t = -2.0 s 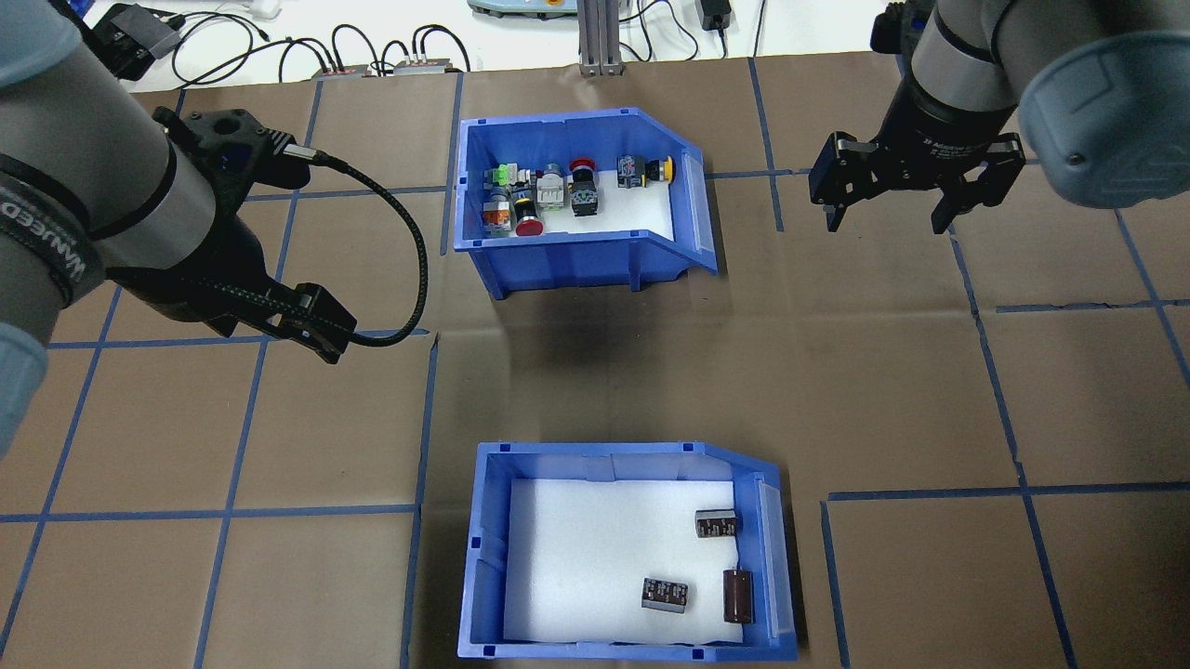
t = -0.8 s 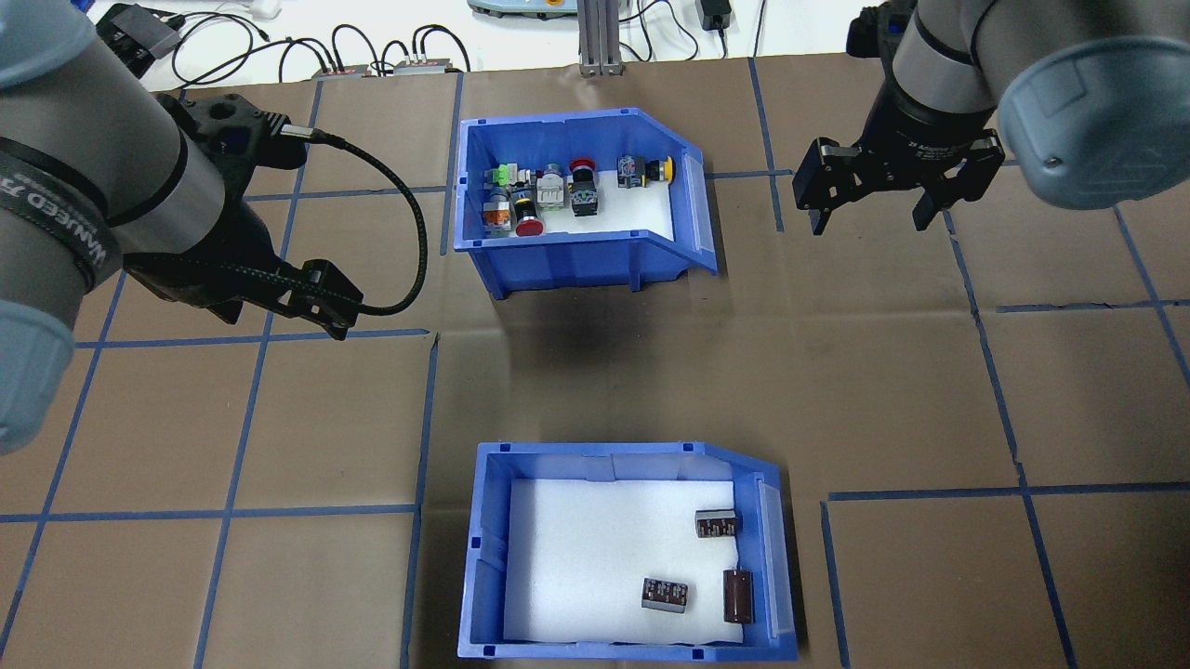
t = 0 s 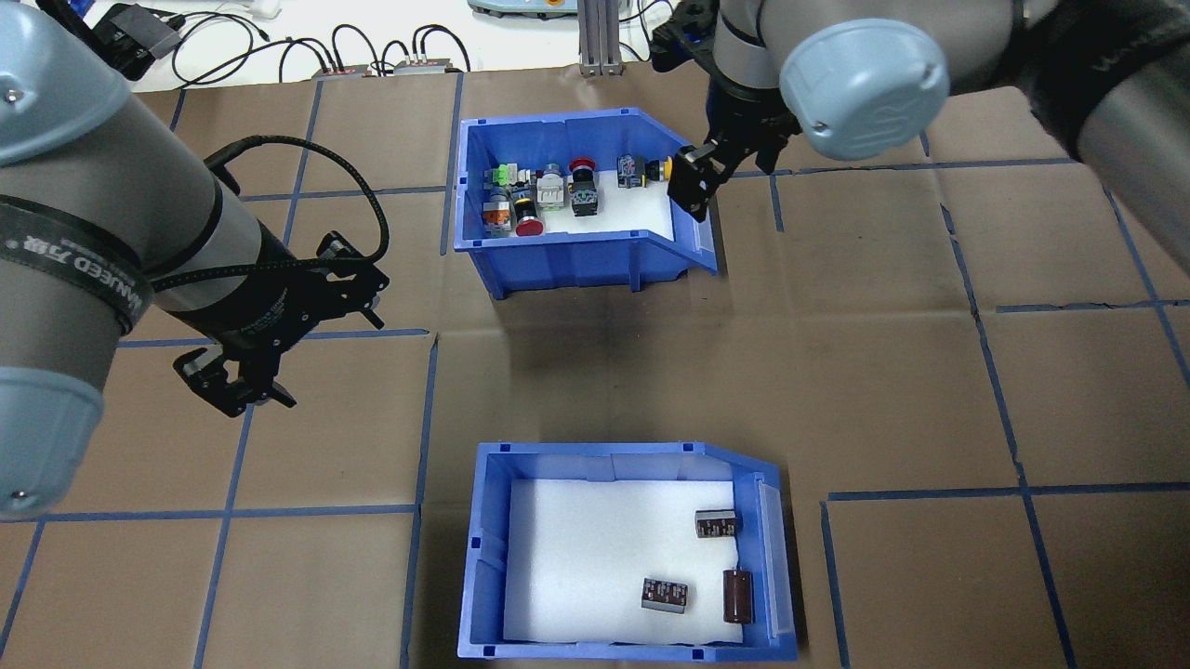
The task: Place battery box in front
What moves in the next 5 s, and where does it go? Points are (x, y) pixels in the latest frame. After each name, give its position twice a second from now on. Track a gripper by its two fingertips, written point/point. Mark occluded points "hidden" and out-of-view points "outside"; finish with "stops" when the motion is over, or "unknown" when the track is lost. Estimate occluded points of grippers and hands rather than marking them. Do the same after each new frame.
blue bin with push buttons: (584, 201) (584, 201) (584, 201) (584, 201) (584, 201) (585, 193) (601, 175) (725, 146) (845, 143) (939, 182) (971, 242)
blue bin with batteries: (627, 552) (627, 552) (627, 552) (627, 552) (627, 552) (627, 552) (627, 552) (628, 559) (608, 527) (547, 418) (547, 294)
left gripper: (379, 327)/(292, 405) (470, 409)/(418, 509) (529, 544)/(513, 630) (554, 606)/(547, 667) (566, 635)/(562, 667) (564, 647)/(562, 667) (565, 647)/(563, 667) (579, 655)/(577, 667) (557, 613)/(553, 637) (489, 494)/(483, 522) (489, 353)/(483, 381)
right gripper: (699, 219)/(766, 171) (595, 213)/(620, 149) (562, 226)/(558, 156) (543, 264)/(534, 191) (550, 271)/(540, 205) (550, 233)/(546, 209) (567, 204)/(563, 180) (691, 169)/(689, 145) (831, 164)/(828, 140) (956, 216)/(950, 191) (1022, 304)/(1017, 280)

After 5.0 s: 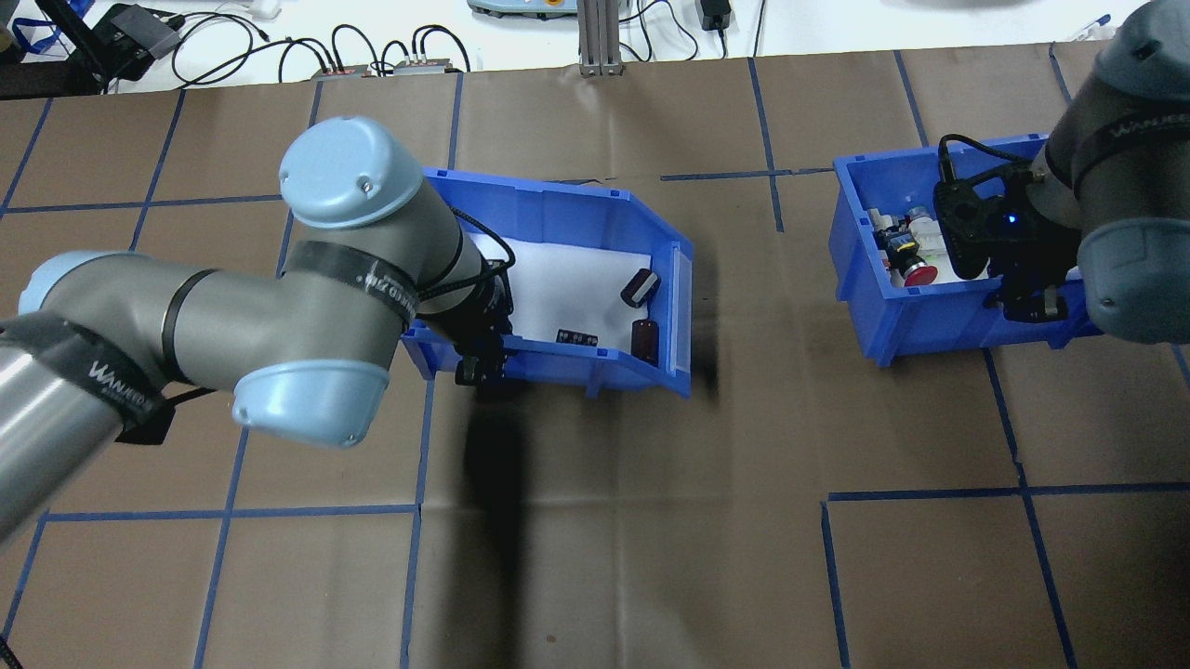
blue bin with push buttons: (974, 247) (975, 256) (973, 259) (970, 267) (965, 278) (938, 313) (885, 347) (794, 371) (718, 392) (682, 415) (677, 437)
blue bin with batteries: (547, 282) (577, 224) (605, 184) (611, 177) (613, 178) (607, 186) stops
left gripper: (489, 340)/(483, 368) (526, 266)/(522, 294) (559, 217)/(557, 243) (568, 207)/(566, 234) (571, 206)/(569, 234) (568, 201)/(563, 239) (562, 177)/(547, 247) (501, 203)/(436, 269) (447, 262)/(345, 283) (415, 294)/(301, 284) (396, 295)/(284, 276)
right gripper: (1028, 312)/(1023, 288) (1029, 322)/(1024, 298) (1028, 326)/(1023, 302) (1025, 333)/(1020, 308) (1021, 344)/(1016, 320) (988, 391)/(982, 367) (917, 439)/(913, 414) (793, 482)/(792, 458) (689, 509)/(690, 485) (641, 527)/(643, 500) (633, 541)/(635, 510)

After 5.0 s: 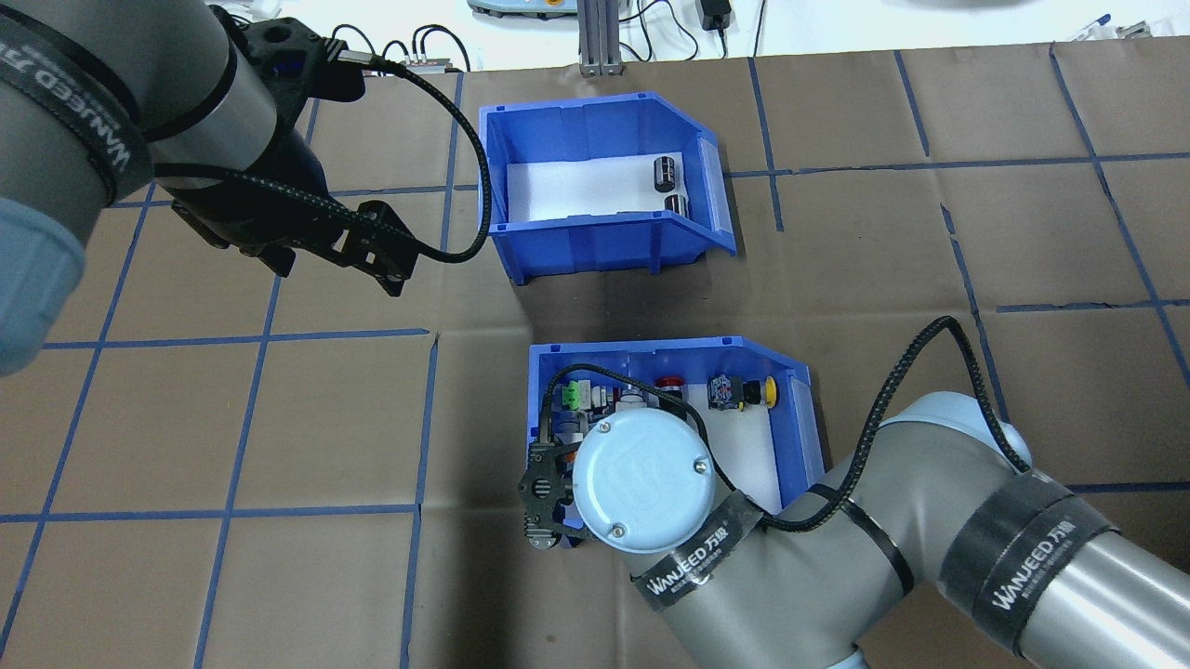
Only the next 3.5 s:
right gripper: (632, 543)/(634, 511) (688, 549)/(692, 472) (760, 450)/(793, 371) (835, 323)/(911, 275) (842, 250)/(950, 243) (832, 219)/(941, 226) (829, 212)/(937, 220) (829, 210)/(937, 217)

